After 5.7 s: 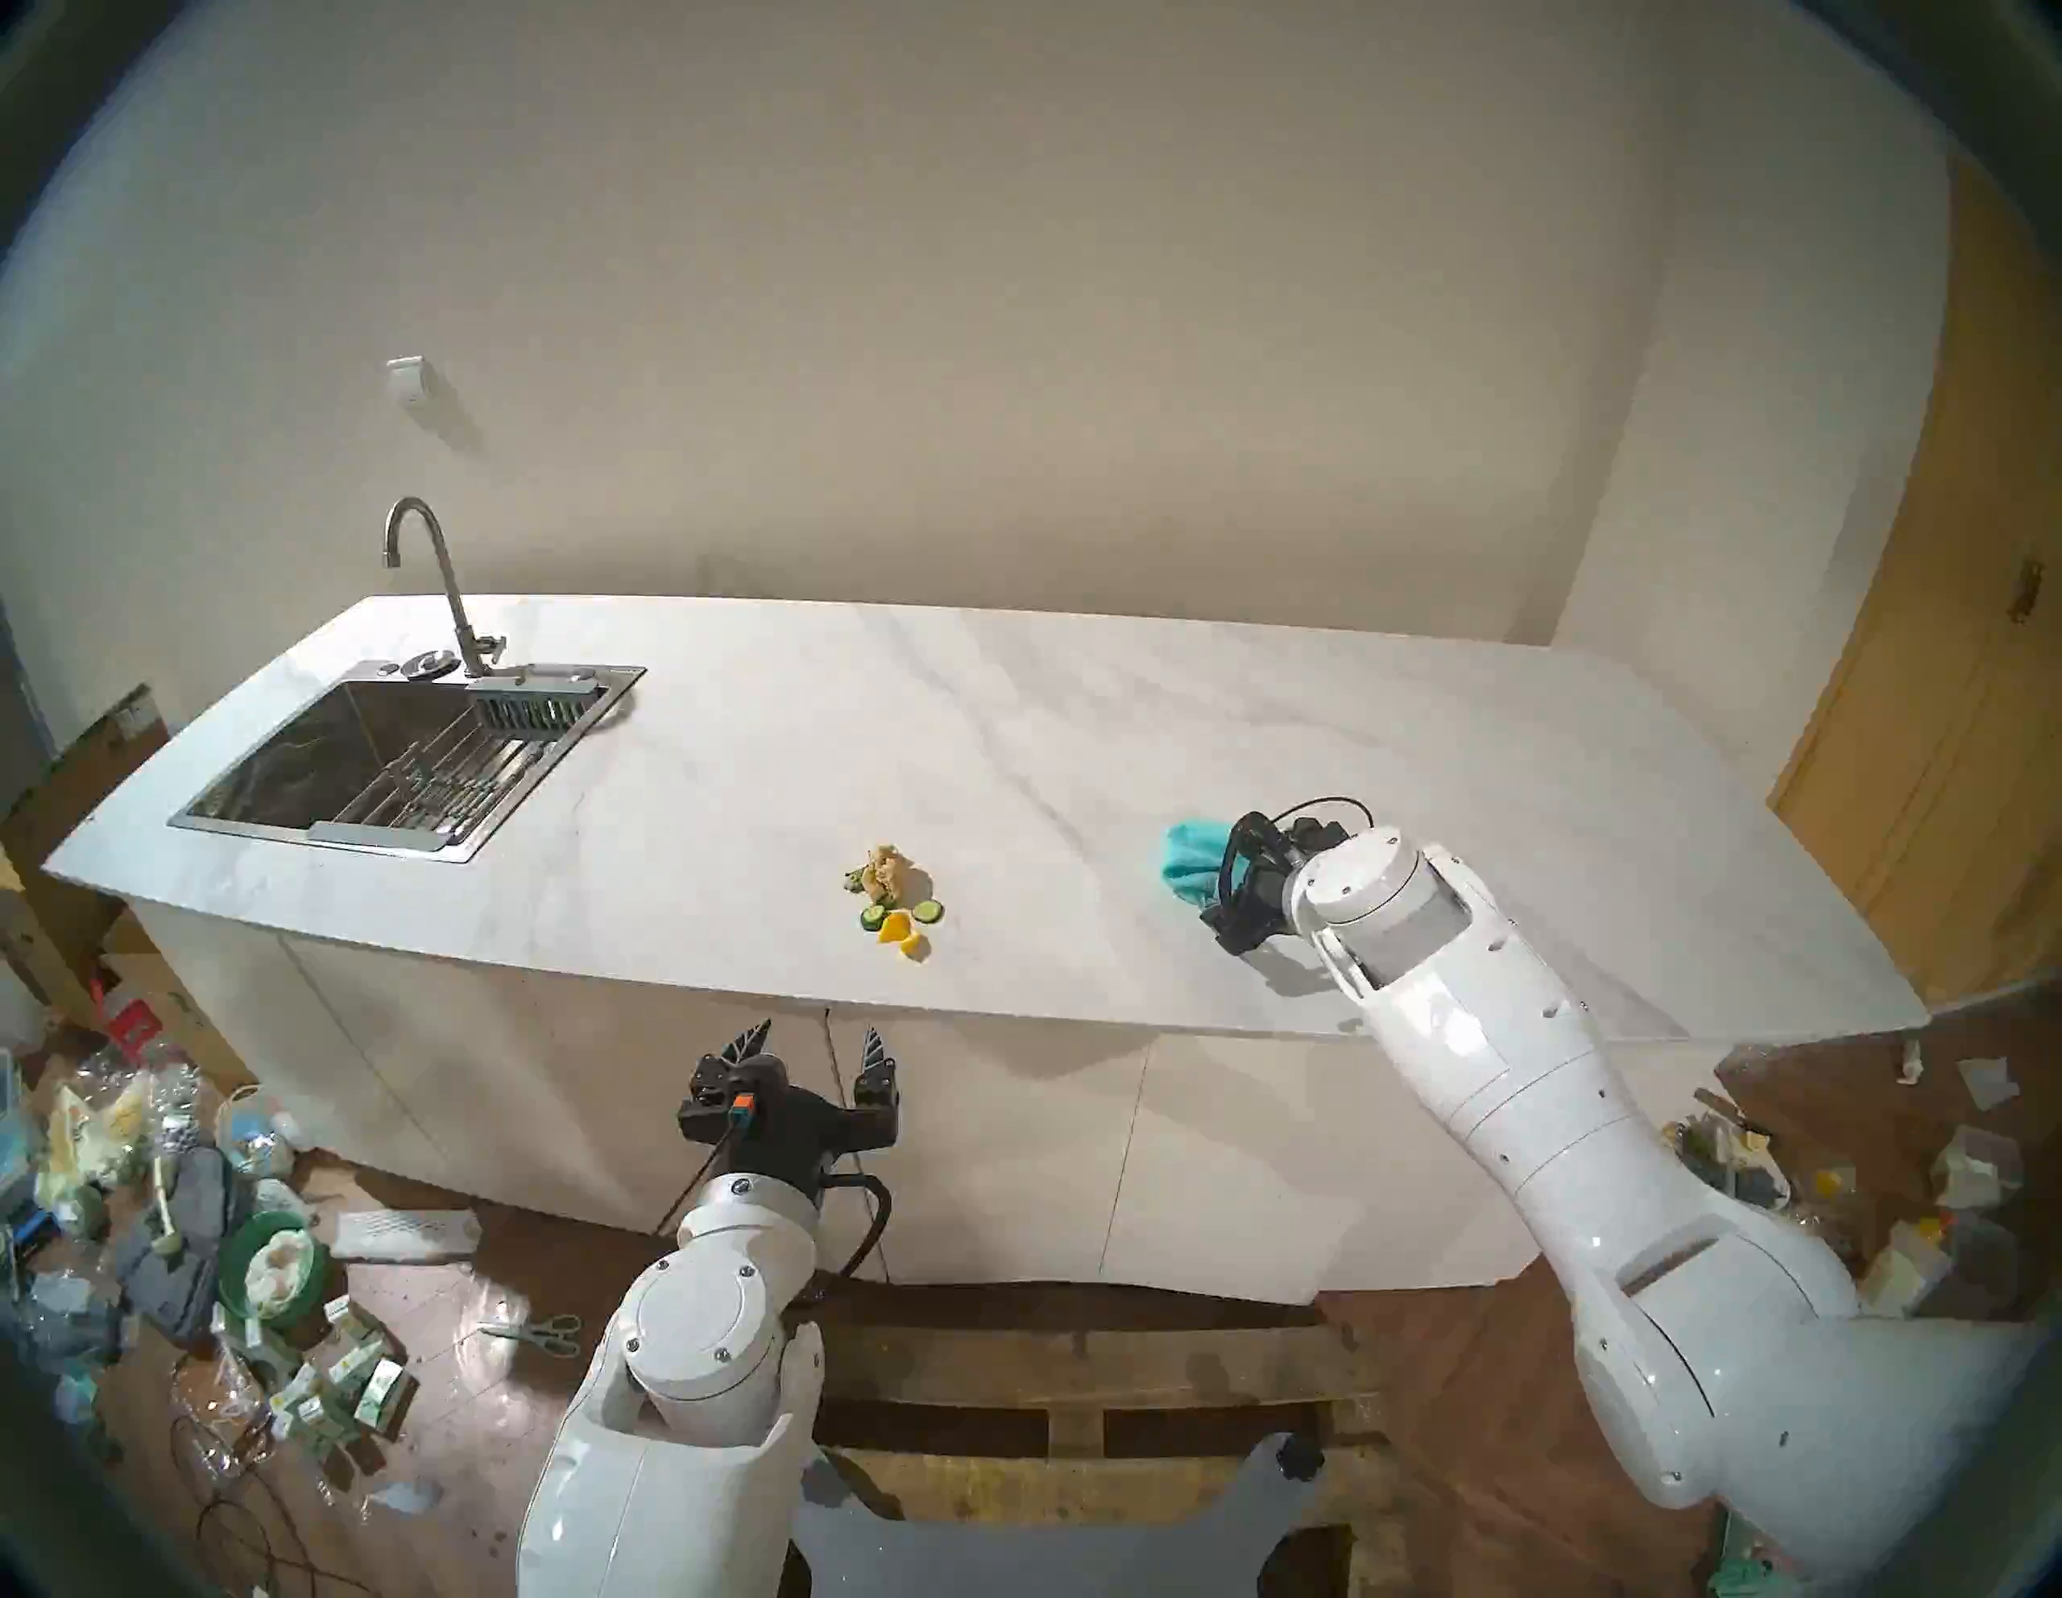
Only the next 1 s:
robot's right gripper: [1260, 858]/[1208, 911] [1333, 865]/[1283, 923] [1402, 818]/[1334, 852]

